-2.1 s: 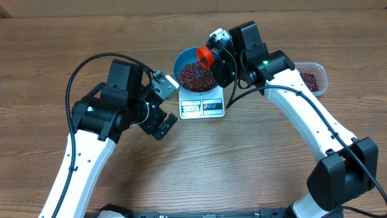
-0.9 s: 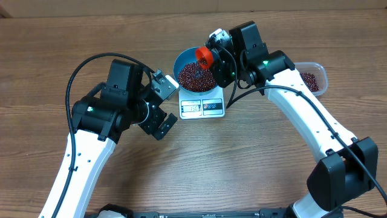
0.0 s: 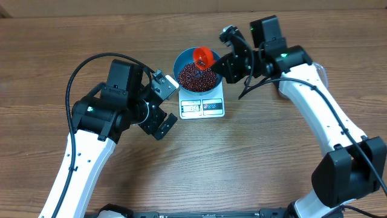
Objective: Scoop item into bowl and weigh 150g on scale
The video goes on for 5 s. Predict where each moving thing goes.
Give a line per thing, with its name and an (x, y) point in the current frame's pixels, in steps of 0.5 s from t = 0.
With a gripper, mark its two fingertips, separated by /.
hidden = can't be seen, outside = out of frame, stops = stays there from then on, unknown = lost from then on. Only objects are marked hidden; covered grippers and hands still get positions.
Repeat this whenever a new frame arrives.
orange scoop with blue handle tip: (212, 61) (262, 61) hidden hidden (318, 93) (297, 111) (276, 130) (274, 135) (278, 135) stops
robot's right gripper: (213, 68)/(213, 67) (265, 67)/(265, 67) (303, 76)/(303, 76) (311, 76)/(311, 76) (311, 101)/(312, 101) (275, 127)/(275, 127) (268, 138)/(268, 138) (266, 137)/(276, 147) (289, 131)/(308, 151) (302, 107)/(323, 127) (300, 110)/(321, 129)

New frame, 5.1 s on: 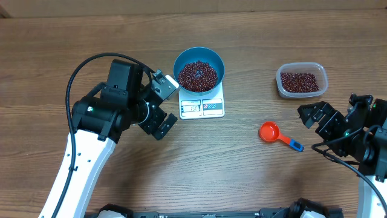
robot's right gripper: (299, 110)/(321, 129) (273, 108)/(300, 114) (282, 133)/(314, 134) (282, 141)/(314, 139) (283, 129)/(315, 127) (284, 119)/(315, 117) (282, 118)/(312, 116) (282, 120)/(312, 121) stops

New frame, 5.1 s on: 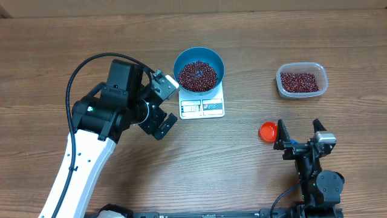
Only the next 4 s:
robot's left gripper: (151, 98)/(175, 121) (145, 102)/(170, 124) (112, 123)/(146, 138) (96, 127)/(130, 127) stops

